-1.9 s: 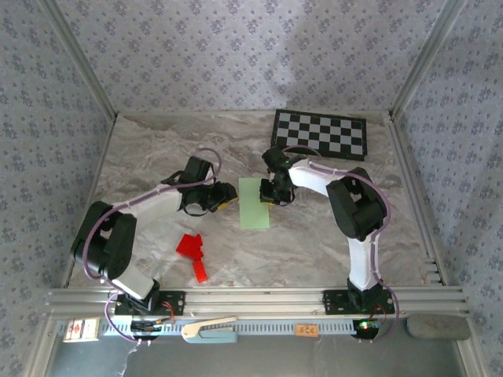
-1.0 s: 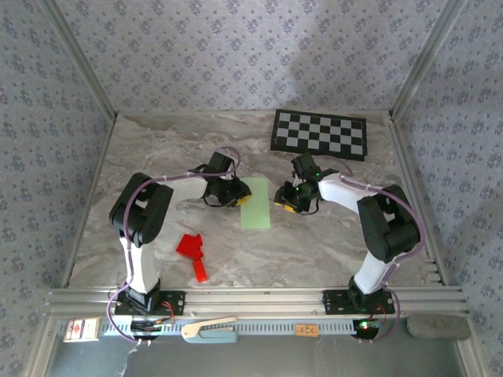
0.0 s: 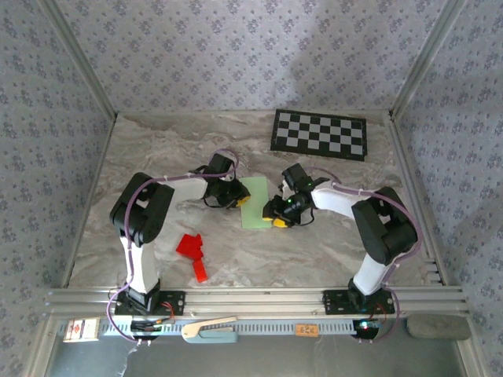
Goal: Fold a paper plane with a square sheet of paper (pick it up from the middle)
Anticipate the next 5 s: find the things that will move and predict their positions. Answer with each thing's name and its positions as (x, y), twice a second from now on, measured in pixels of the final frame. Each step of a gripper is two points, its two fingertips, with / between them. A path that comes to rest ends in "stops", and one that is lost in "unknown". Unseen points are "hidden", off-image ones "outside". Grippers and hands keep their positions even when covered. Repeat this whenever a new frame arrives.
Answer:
robot's right gripper: (265, 218)/(275, 223) (265, 222)/(273, 226) (265, 217)/(271, 220) (267, 216)/(269, 217) (271, 219)/(272, 220) (268, 218)/(268, 218) (258, 208)/(258, 208) (254, 208)/(254, 209) stops

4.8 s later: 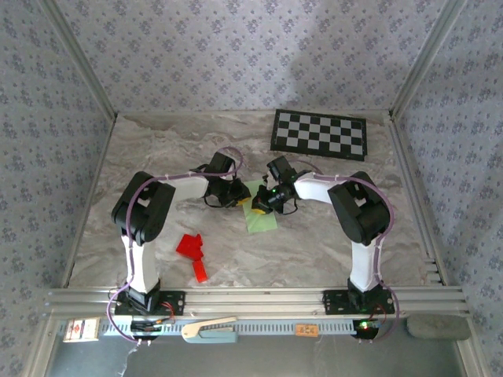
robot's left gripper: (246, 201)/(249, 198) (246, 201)/(249, 198) (246, 201)/(249, 198) (246, 201)/(249, 198) (231, 184)/(237, 179) (228, 196)/(233, 191) (244, 203)/(245, 203) (247, 210)/(247, 209) stops

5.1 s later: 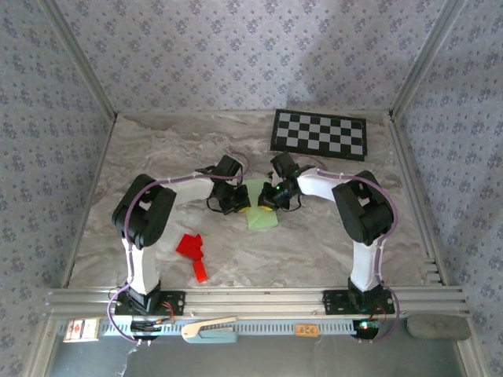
robot's left gripper: (248, 208)/(248, 208) (248, 206)/(250, 204) (252, 208)/(256, 206) (256, 215)/(258, 214) (254, 218)/(255, 217) (250, 221)/(251, 220) (250, 221)/(250, 221) (250, 221)/(250, 221) (250, 220)/(250, 220) (252, 217)/(253, 217) (254, 224)/(256, 223)

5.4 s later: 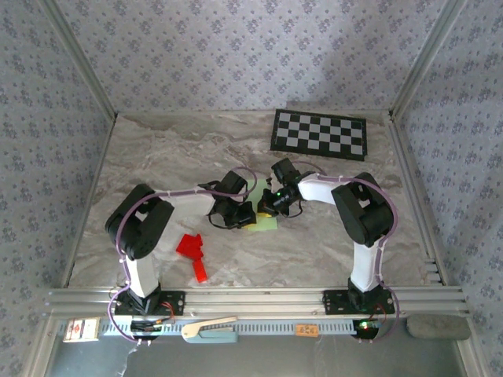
robot's left gripper: (253, 225)/(255, 224) (252, 226)/(253, 226) (245, 229)/(246, 229) (251, 222)/(252, 222) (251, 223)/(251, 223) (251, 223)/(251, 223) (251, 223)/(251, 223) (250, 224)/(250, 223) (250, 224)/(250, 224) (251, 221)/(251, 221) (254, 209)/(254, 209)
robot's right gripper: (260, 213)/(260, 213) (260, 213)/(260, 214) (260, 213)/(260, 214) (260, 213)/(260, 213) (260, 208)/(260, 208) (256, 215)/(256, 215) (256, 217)/(257, 217) (258, 216)/(259, 216) (271, 205)/(272, 205) (278, 191)/(279, 192) (263, 208)/(265, 209)

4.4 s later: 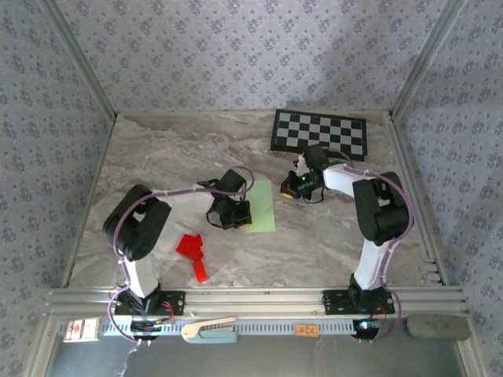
robot's left gripper: (249, 224)/(249, 224) (254, 210)/(255, 209) (249, 214)/(250, 213) (247, 213)/(248, 213) (248, 213)/(248, 213) (248, 213)/(248, 213) (248, 213)/(248, 213) (248, 213)/(248, 213) (248, 213)/(248, 213) (248, 213)/(248, 213) (238, 212)/(244, 208)
robot's right gripper: (281, 193)/(281, 193) (264, 205)/(266, 206) (263, 208)/(264, 209) (266, 200)/(272, 204) (264, 202)/(271, 207) (263, 206)/(268, 209) (264, 204)/(269, 207) (264, 204)/(269, 207) (263, 205)/(267, 207) (259, 204)/(262, 206) (260, 204)/(260, 204)

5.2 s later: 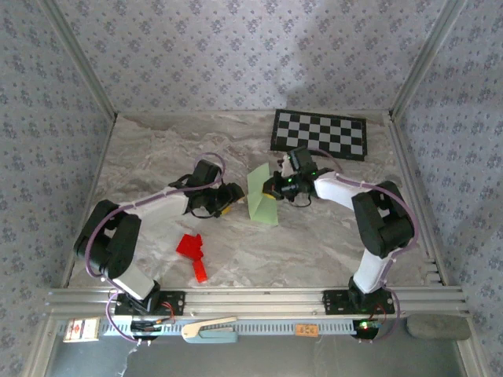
light green folded paper: (262, 195) (256, 171) (256, 167) (253, 172) (238, 179) (222, 187) (234, 189) (237, 189) (237, 189) (251, 200) (259, 204)
robot's left gripper: (230, 208)/(242, 198) (243, 187)/(253, 170) (249, 175)/(252, 167) (248, 176)/(249, 175) (227, 172)/(227, 172) (218, 188)/(219, 188) (239, 193)/(250, 191) (214, 185)/(229, 176) (195, 197)/(213, 183) (195, 196)/(213, 181) (211, 198)/(230, 183)
robot's right gripper: (262, 192)/(263, 192) (261, 168)/(262, 168) (262, 166)/(262, 168) (264, 168)/(267, 173) (285, 167)/(296, 174) (298, 174)/(310, 181) (301, 176)/(313, 183) (257, 187)/(268, 189) (227, 197)/(237, 198) (245, 215)/(254, 213) (254, 204)/(263, 203)

